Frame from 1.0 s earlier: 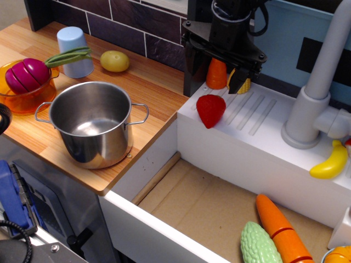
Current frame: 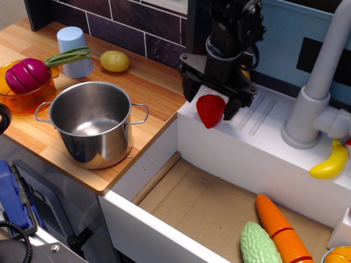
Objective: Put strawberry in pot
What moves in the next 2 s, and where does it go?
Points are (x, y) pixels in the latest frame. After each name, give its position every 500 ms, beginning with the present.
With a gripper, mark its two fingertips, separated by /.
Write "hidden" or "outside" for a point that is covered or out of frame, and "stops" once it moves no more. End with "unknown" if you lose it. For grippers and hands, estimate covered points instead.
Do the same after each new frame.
red toy strawberry: (211, 110) (209, 108) (192, 95) (153, 62) (110, 65)
black robot gripper: (189, 101)/(227, 119) (188, 112)/(220, 127) (170, 100)/(203, 115) (128, 66)/(165, 83) (84, 69)/(124, 89)

